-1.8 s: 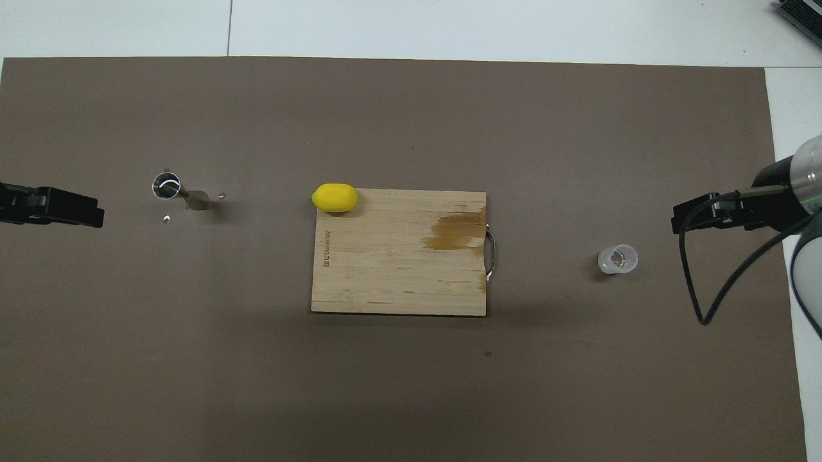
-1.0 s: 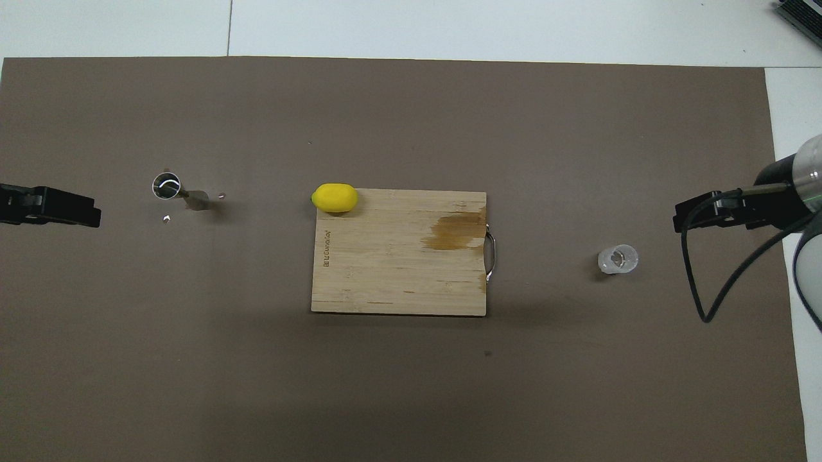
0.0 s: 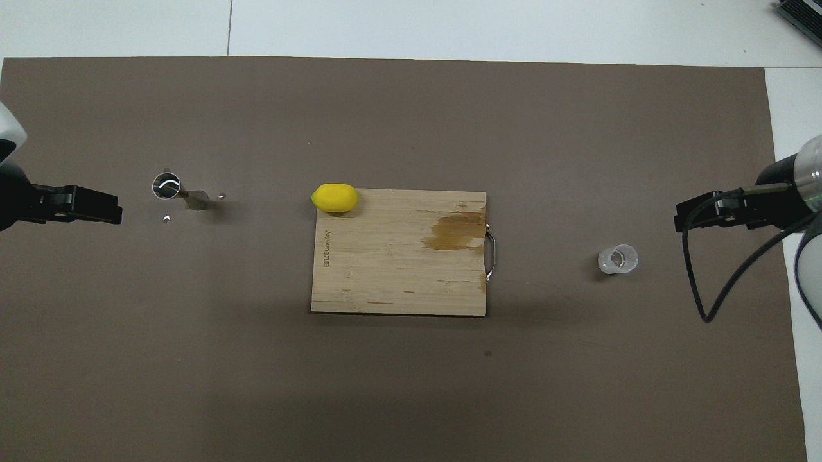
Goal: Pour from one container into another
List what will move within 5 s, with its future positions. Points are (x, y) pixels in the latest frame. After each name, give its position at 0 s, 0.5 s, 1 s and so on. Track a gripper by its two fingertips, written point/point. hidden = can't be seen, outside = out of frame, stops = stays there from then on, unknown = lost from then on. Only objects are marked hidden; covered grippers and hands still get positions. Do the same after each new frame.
small metal jigger: (180, 191) (180, 191) (180, 191) (180, 191) (180, 191) (180, 191) (182, 192) (188, 190) (231, 167) (336, 162) (428, 200)
robot's left gripper: (124, 213)/(55, 218) (128, 198)/(90, 238) (125, 165)/(129, 221) (137, 176)/(154, 221) (147, 172)/(166, 213) (153, 167)/(173, 209) (159, 171)/(176, 206) (168, 176)/(178, 198) (224, 145)/(232, 170) (331, 139)/(342, 166) (423, 182)/(437, 208)

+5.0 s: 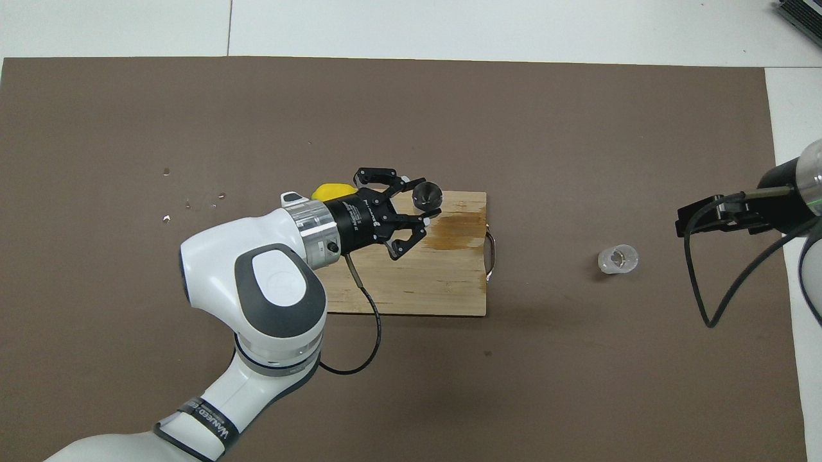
small metal jigger: (428, 199) (443, 220) (453, 215) stops
small clear cup: (618, 259) (618, 259) (618, 259) (618, 259) (618, 259) (618, 259) (618, 259) (618, 259) (618, 259) (618, 258) (607, 240)
robot's left gripper: (422, 180)/(435, 206) (439, 204)/(452, 229) (448, 197)/(461, 221) (460, 200)/(472, 224) (459, 201)/(470, 225) (455, 199)/(468, 225) (448, 187)/(467, 233) (431, 161)/(442, 218) (331, 125)/(333, 184) (232, 101)/(232, 161) (199, 135)/(171, 183)
robot's right gripper: (750, 226)/(682, 229) (742, 224)/(674, 211) (717, 237)/(662, 199) (685, 240)/(656, 192) (674, 254)/(658, 204) (650, 272)/(641, 225) (635, 273)/(632, 229) (613, 278)/(613, 235) (609, 278)/(609, 238) (606, 268)/(606, 245) (597, 251)/(598, 226)

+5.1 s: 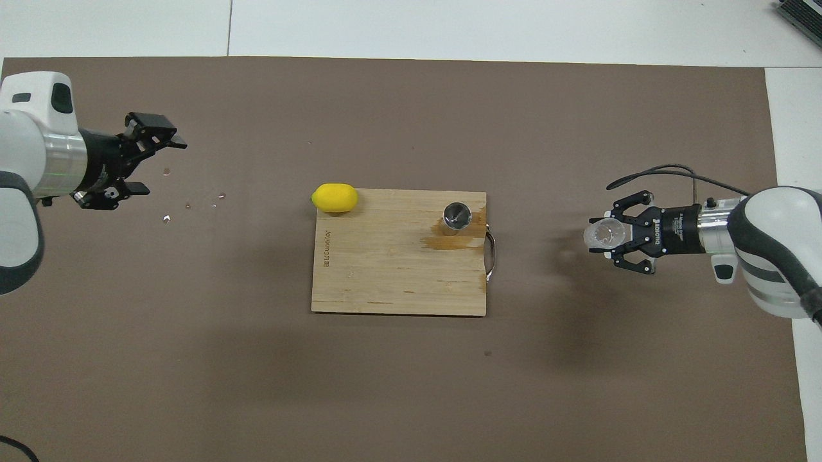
small clear cup: (604, 235) (575, 220) (532, 210) (504, 200) (488, 201) (477, 205) (475, 209) hidden hidden hidden hidden
robot's left gripper: (179, 143)/(146, 186) (139, 183)/(80, 196) (100, 221)/(29, 220) (84, 218)/(8, 216) (97, 216)/(25, 215) (98, 218)/(26, 216) (96, 218)/(24, 217) (96, 218)/(24, 217) (97, 218)/(25, 216) (107, 221)/(37, 219) (109, 216)/(41, 215)
robot's right gripper: (592, 248)/(591, 223) (565, 237)/(563, 211) (528, 230)/(527, 204) (506, 220)/(505, 194) (496, 219)/(493, 192) (491, 220)/(486, 194) (495, 218)/(488, 192) (494, 217)/(484, 192) stops

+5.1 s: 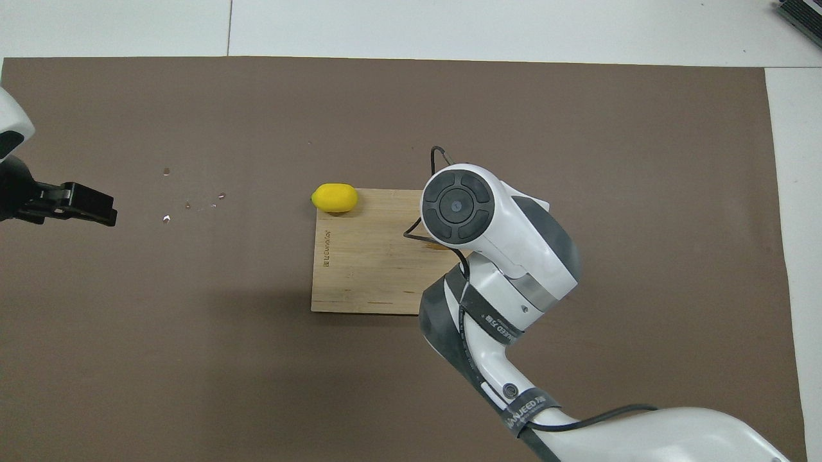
small clear cup: hidden hidden hidden (484, 207) (501, 196) (539, 188) (585, 208) (602, 230) (613, 244) (611, 255) (611, 255)
robot's left gripper: (108, 217)/(40, 216) (82, 219)/(8, 218) stops
robot's right gripper: (494, 218)/(481, 194) (494, 219)/(482, 195) (494, 217)/(484, 192) (498, 215)/(491, 189) (509, 211)/(507, 185) (534, 204)/(536, 179) (574, 225)/(577, 202) (596, 250)/(596, 226) (601, 263)/(601, 239) (605, 275)/(605, 232) (621, 282)/(619, 238)

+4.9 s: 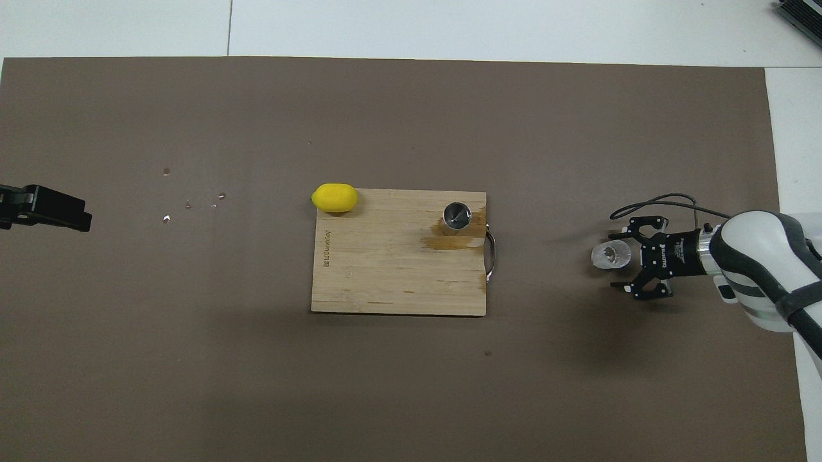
robot's right gripper: (616, 282)/(614, 238) (650, 286)/(644, 242) (673, 273)/(651, 232) (642, 264)/(602, 238) (626, 255)/(576, 239) (691, 233)/(628, 217) (718, 225)/(650, 216) (722, 233)/(654, 226) (729, 230)/(662, 227) stops

